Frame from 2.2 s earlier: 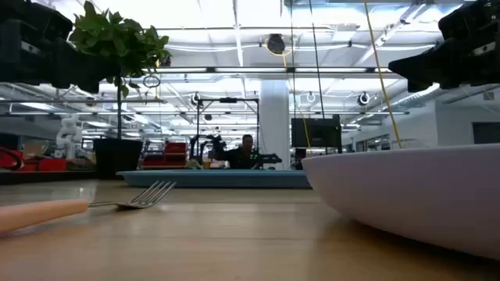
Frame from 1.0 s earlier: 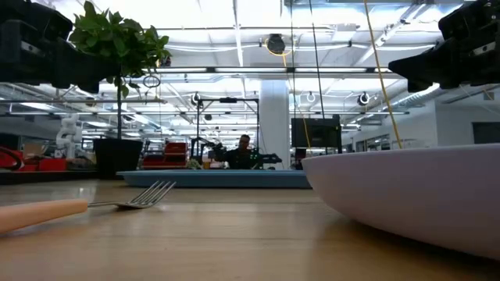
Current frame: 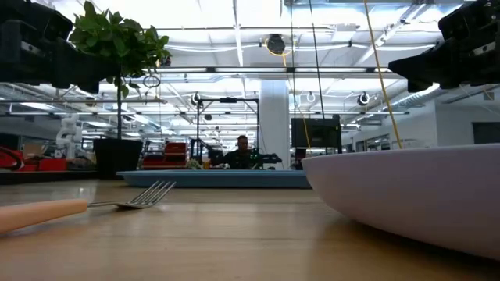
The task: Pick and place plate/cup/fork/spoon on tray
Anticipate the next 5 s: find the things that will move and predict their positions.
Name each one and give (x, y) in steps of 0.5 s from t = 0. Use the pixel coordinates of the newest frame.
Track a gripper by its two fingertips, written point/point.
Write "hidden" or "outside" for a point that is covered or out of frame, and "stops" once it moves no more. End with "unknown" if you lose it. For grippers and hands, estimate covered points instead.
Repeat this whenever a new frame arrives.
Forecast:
robot's left gripper: (121, 69)/(119, 68) (121, 69)/(119, 68) (121, 64)/(119, 63) (122, 56)/(119, 54) outside outside outside outside outside outside outside
robot's right gripper: (390, 84)/(390, 84) (390, 84)/(390, 84) (390, 84)/(390, 84) (390, 84)/(390, 84) (390, 84)/(390, 84) (389, 81)/(389, 81) (386, 84)/(386, 84) (385, 84)/(385, 84) (380, 85)/(380, 85) stops

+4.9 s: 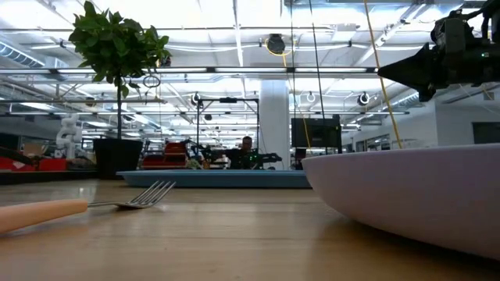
teal translucent cup: hidden hidden hidden hidden hidden (14, 48) (86, 60) (164, 73) (187, 94) (190, 117) (187, 136)
robot's left gripper: outside outside outside outside outside outside (116, 3)/(114, 2) (165, 53)/(165, 53) (187, 71)/(187, 71) (187, 102)/(186, 102) (183, 118)/(183, 118)
robot's right gripper: (379, 86)/(379, 86) (379, 86)/(379, 86) (379, 86)/(379, 86) (379, 85)/(379, 85) (380, 79)/(380, 79) (380, 79)/(379, 83) (380, 65)/(378, 68) (378, 67)/(377, 71) (378, 67)/(377, 71) (378, 72)/(377, 76) (378, 73)/(377, 76)

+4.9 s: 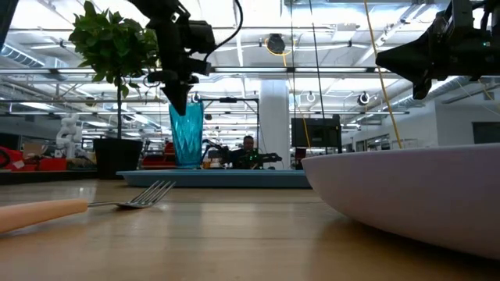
teal translucent cup: (187, 135) (190, 144) stops
robot's left gripper: (183, 116)/(183, 116) (188, 123)/(187, 123) (192, 122)/(191, 122) (191, 122)/(190, 122) (191, 121)/(189, 123) (191, 121)/(191, 123) (193, 93)/(194, 94) (197, 17)/(193, 5) outside outside outside
robot's right gripper: (378, 73)/(377, 76) (378, 72)/(377, 76) (378, 71)/(377, 75) (378, 71)/(377, 75) (379, 70)/(378, 74) (379, 70)/(378, 74) (379, 66)/(378, 70) (391, 23)/(388, 29) outside outside outside

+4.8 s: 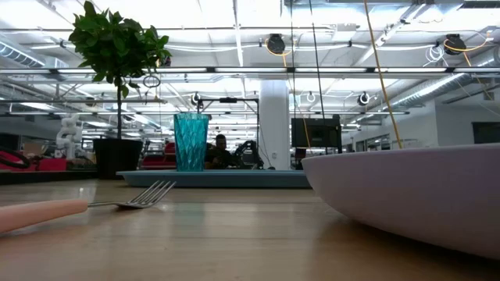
pale lilac plate: (426, 195) (426, 195) (426, 195) (427, 194) (429, 152) (402, 76) (351, 33) (296, 58) (264, 63) (257, 96) (251, 129)
robot's left gripper: outside outside outside outside outside outside (196, 32)/(191, 21) (157, 42)/(153, 33) (131, 96)/(126, 96) (134, 98)/(132, 97) (134, 98)/(133, 97)
robot's right gripper: outside outside outside outside outside outside outside (341, 52)/(341, 52) (277, 53)/(277, 53) (256, 114)/(256, 114) (250, 152)/(250, 152)

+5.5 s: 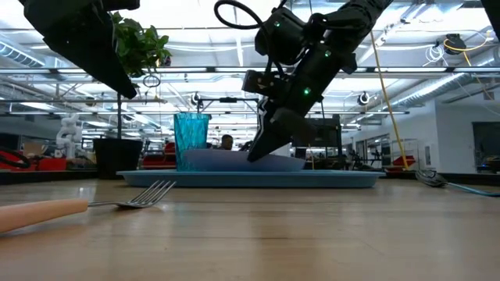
fork with orange handle: (75, 208) (75, 208) (75, 208) (75, 208) (75, 208) (75, 208) (75, 208) (107, 212) (175, 210) (222, 192) (251, 179)
robot's left gripper: (135, 97)/(135, 96) (135, 97)/(135, 96) (146, 94)/(145, 91) (136, 80)/(112, 63) (136, 109)/(70, 113) (129, 156)/(69, 170) (137, 195)/(79, 210) (126, 203)/(102, 208) (164, 197)/(156, 199) (205, 176)/(205, 176) (210, 175)/(210, 175)
robot's right gripper: (247, 161)/(247, 161) (246, 161)/(246, 160) (242, 103)/(242, 102) (305, 39)/(301, 43) (318, 35)/(314, 40) (319, 37)/(314, 42) (319, 37)/(314, 41) (319, 37)/(314, 41) (318, 35)/(313, 40) (305, 62)/(304, 66) (273, 104)/(272, 110)

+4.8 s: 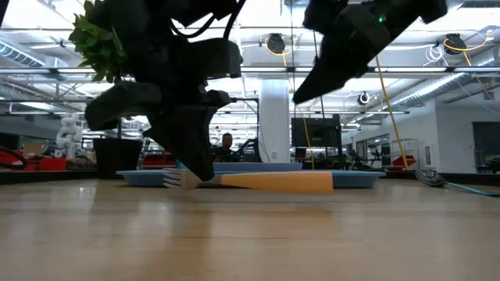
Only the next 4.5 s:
fork with orange handle: (250, 180) (254, 176) (265, 166) (267, 157) (298, 109) (352, 48) (385, 3) (387, 1) (381, 3) (381, 5)
robot's left gripper: (208, 176)/(208, 176) (212, 173)/(212, 173) (227, 165)/(226, 165) (237, 159)/(237, 159) (276, 59)/(277, 59) outside outside outside outside outside
robot's right gripper: (291, 103)/(291, 106) (277, 119)/(275, 127) (288, 175)/(284, 178) (290, 176)/(289, 176) (319, 126)/(318, 125) (346, 56)/(347, 56) outside (354, 5)/(355, 4) stops

